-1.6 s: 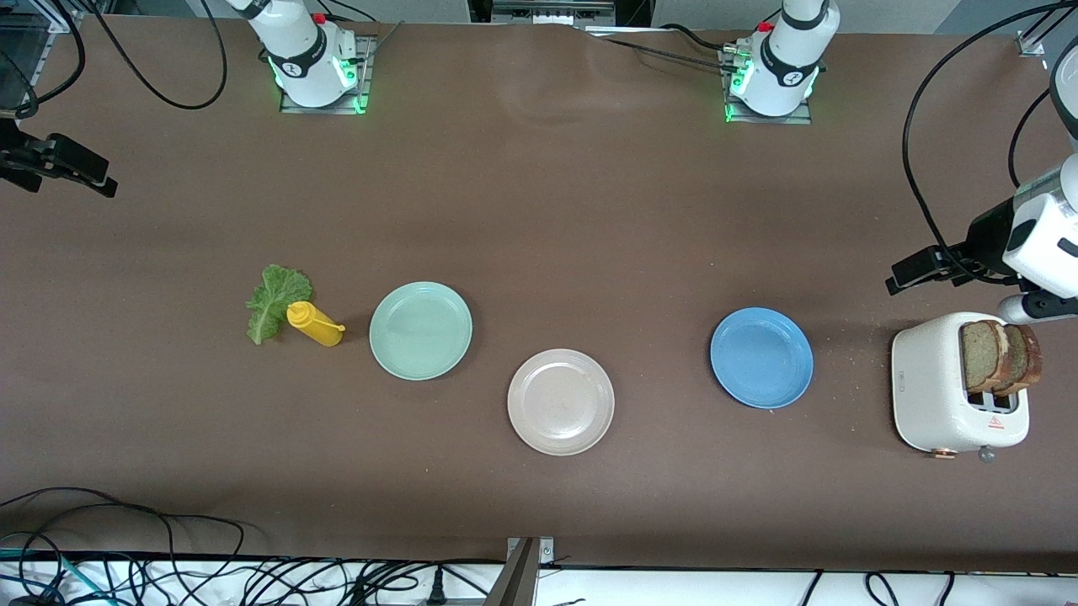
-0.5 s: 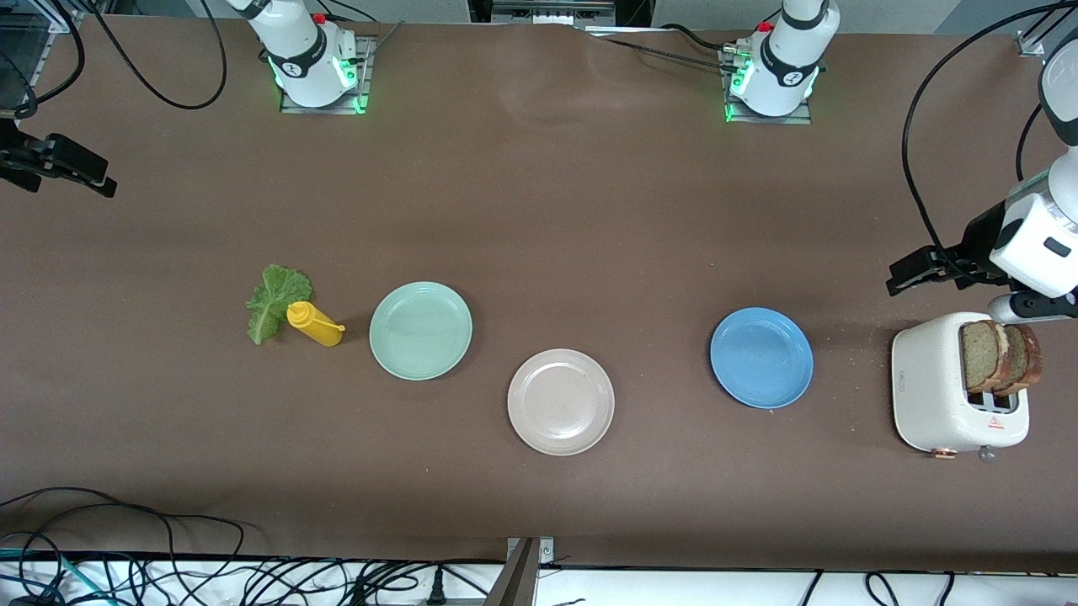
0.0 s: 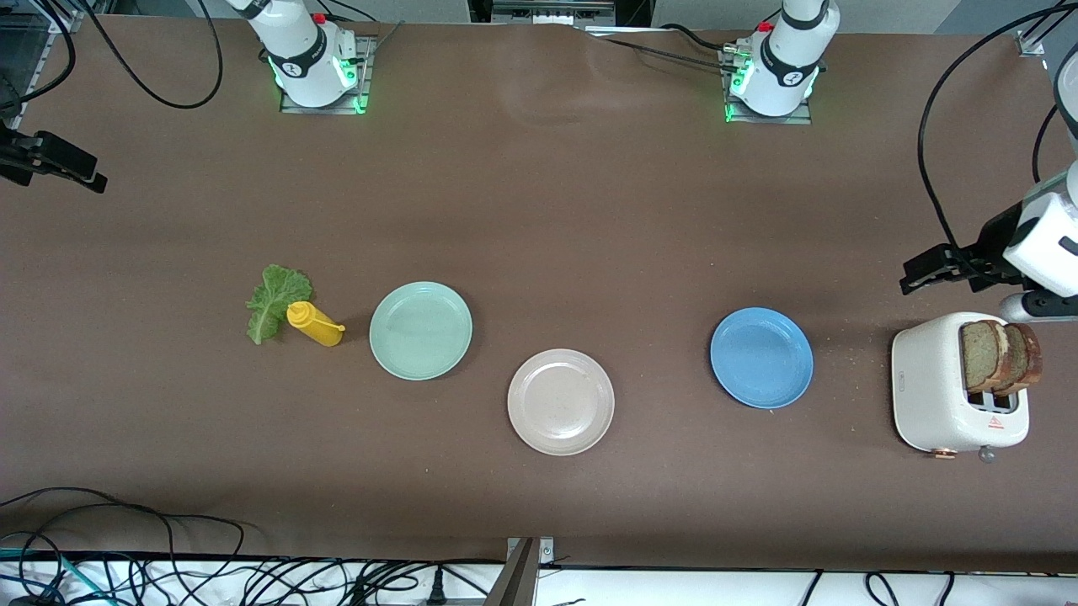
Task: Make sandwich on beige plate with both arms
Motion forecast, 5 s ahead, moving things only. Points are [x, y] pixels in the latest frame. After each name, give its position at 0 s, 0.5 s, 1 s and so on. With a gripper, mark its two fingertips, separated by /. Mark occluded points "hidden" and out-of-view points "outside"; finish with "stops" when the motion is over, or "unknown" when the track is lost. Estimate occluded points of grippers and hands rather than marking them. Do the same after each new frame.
robot's left gripper: [905, 288]/[969, 286] [952, 288]/[1016, 286] [966, 316]/[1027, 317] [967, 336]/[1028, 336] [974, 344]/[1034, 346] [973, 345]/[1033, 347] [966, 354]/[1025, 356] [946, 337]/[1006, 340] [939, 306]/[1002, 309] stops
robot's right gripper: [31, 179]/[100, 186] [28, 178]/[97, 186] [29, 178]/[98, 186] [44, 181]/[113, 187] [64, 187]/[135, 189] stops

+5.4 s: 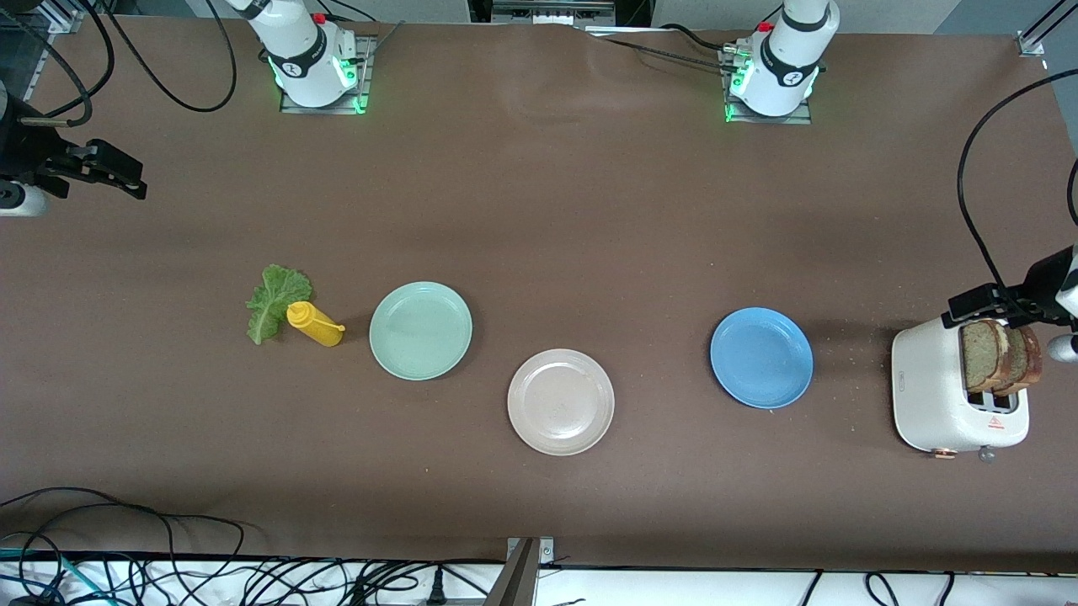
bread slice: [985, 357] [985, 357] [985, 357] [985, 357] [985, 357] [984, 357] [975, 358] [926, 347] [814, 365] [670, 397] [574, 413]
robot's left gripper: [945, 321]/[1006, 321] [962, 335]/[1020, 338] [962, 354]/[1022, 359] [958, 356]/[1015, 362] [957, 357]/[1004, 361] [980, 359]/[989, 360] [990, 360]/[999, 361] [987, 336]/[993, 337] [769, 352]/[773, 350] [637, 404]/[640, 402] [585, 406]/[587, 403]
robot's right gripper: [69, 191]/[140, 193] [69, 191]/[140, 193] [69, 191]/[141, 193] [70, 191]/[141, 193] [70, 191]/[141, 193] [70, 191]/[141, 193] [69, 191]/[141, 193] [68, 191]/[140, 193] [49, 189]/[120, 193] [41, 192]/[111, 199] [62, 223]/[128, 229]

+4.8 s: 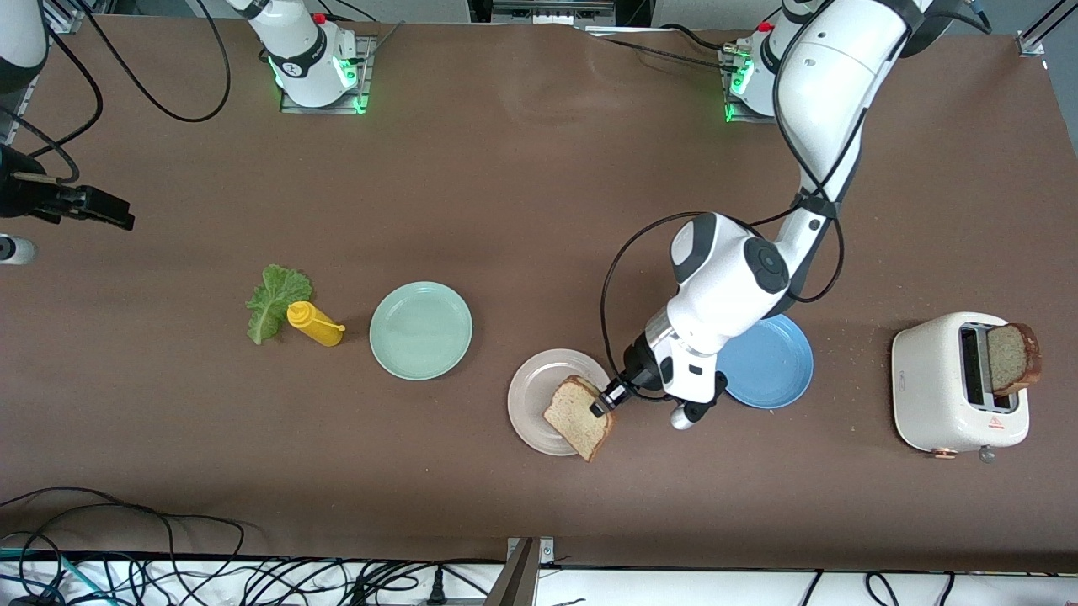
bread slice: [578, 417] [567, 405] [567, 398] stops
green lettuce leaf: [276, 301] [276, 301] [276, 301] [276, 301] [277, 301] [279, 300] [272, 303] [239, 297] [249, 281] [346, 295] [479, 348]
robot's left gripper: [594, 410]/[596, 408] [575, 398]/[577, 395] [572, 408]/[585, 395] [598, 412]/[629, 387] [720, 408]/[761, 388] [853, 387]/[904, 377] [898, 379]/[962, 378] [960, 373]/[1029, 376] [984, 370]/[1054, 374] [1021, 365]/outside [1028, 368]/outside
robot's right gripper: [60, 215]/[127, 222] [61, 224]/[127, 231] [83, 251]/[146, 257] [154, 304]/[206, 312] [212, 313]/[255, 324] [244, 313]/[276, 322] [252, 325]/[257, 326] [211, 322]/[214, 323] [203, 305]/[207, 306] [314, 317]/[317, 319] [453, 362]/[455, 365]

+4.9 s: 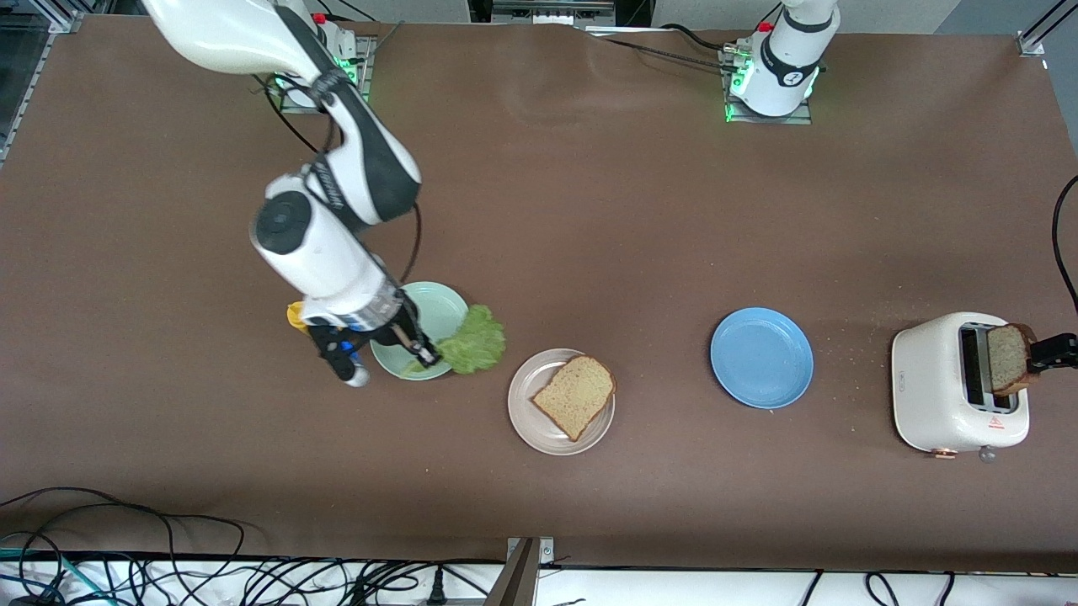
bread slice: [1014, 359] [1014, 359] [1014, 359] [1019, 362] [1026, 367] [1027, 364] [1008, 347] [981, 346] [955, 345] [940, 345] [933, 345]
green lettuce leaf: [465, 343] [551, 373] [563, 389] [559, 394] stops
robot's left gripper: [1031, 367]/outside [999, 372]/[1053, 380] [1016, 376]/[1026, 378] [1026, 378]/[1036, 380] [1040, 378]/[1048, 380] [1049, 374]/[1057, 375] [1033, 359]/[1041, 360] [1004, 355]/[1011, 355] [976, 356]/[983, 356] [962, 356]/[969, 356] [955, 356]/[962, 356]
robot's right gripper: [432, 358]/[434, 361] [522, 386]/[524, 389] [537, 390]/[544, 399] [505, 383]/[529, 411] [423, 356]/[467, 379] [296, 323]/[355, 329] [218, 277]/[276, 267] [208, 271]/[245, 239] [249, 311]/[273, 269] [278, 330]/[298, 287] [307, 341]/[321, 304]

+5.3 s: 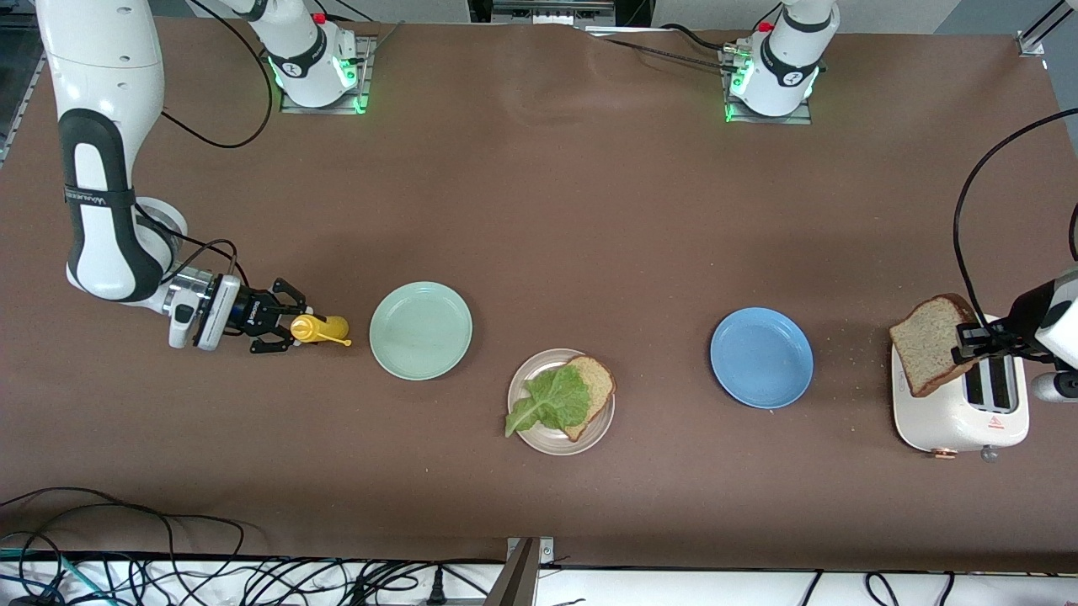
bread slice: [933, 345] [926, 345] [920, 345] [913, 345] [906, 344] [899, 343] [870, 345] [756, 350] [630, 376] [564, 399] [553, 414]
yellow mustard bottle: [320, 328] [347, 334] [374, 339] [395, 347] [410, 359] [417, 364] [414, 365] [386, 370] [328, 364] [302, 349] [314, 332]
robot's left gripper: [955, 356]/[962, 356] [952, 356]/[958, 356] [944, 356]/[951, 356] [936, 356]/[943, 356] [925, 355]/[931, 355] [921, 355]/[928, 355] [912, 354]/[918, 354] [801, 355]/[806, 354] [640, 389]/[644, 387] [581, 410]/[585, 408] [571, 422]/[575, 420]
robot's right gripper: [317, 340]/[325, 321] [320, 349]/[326, 337] [353, 351]/[357, 347] [401, 338]/[404, 334] [421, 365]/[423, 361] [417, 381]/[419, 378] [422, 375]/[425, 371] [387, 376]/[391, 371] [322, 369]/[325, 363] [309, 355]/[310, 350] [318, 332]/[319, 327]

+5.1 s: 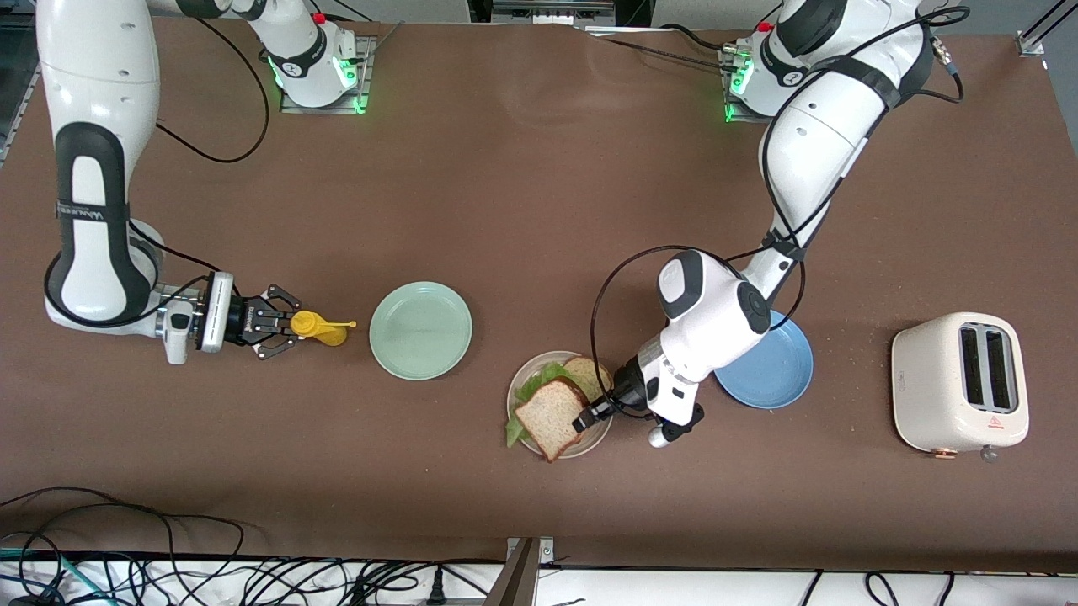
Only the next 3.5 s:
bread slice: [552, 417] [566, 428] [576, 436] stops
robot's left gripper: [575, 426]/[580, 423] [660, 483]/[681, 465] [780, 496]/[807, 477] [833, 495]/[864, 476] [834, 495]/[867, 475] [852, 461]/[896, 449] [912, 351]/[976, 351] [940, 268]/[1013, 271]
robot's right gripper: [322, 331]/[323, 326] [336, 333]/[337, 324] [304, 350]/[310, 303] [231, 333]/[234, 278] [195, 309]/[218, 260] [161, 261]/[209, 231] [102, 201]/[165, 193] [43, 166]/[117, 161]

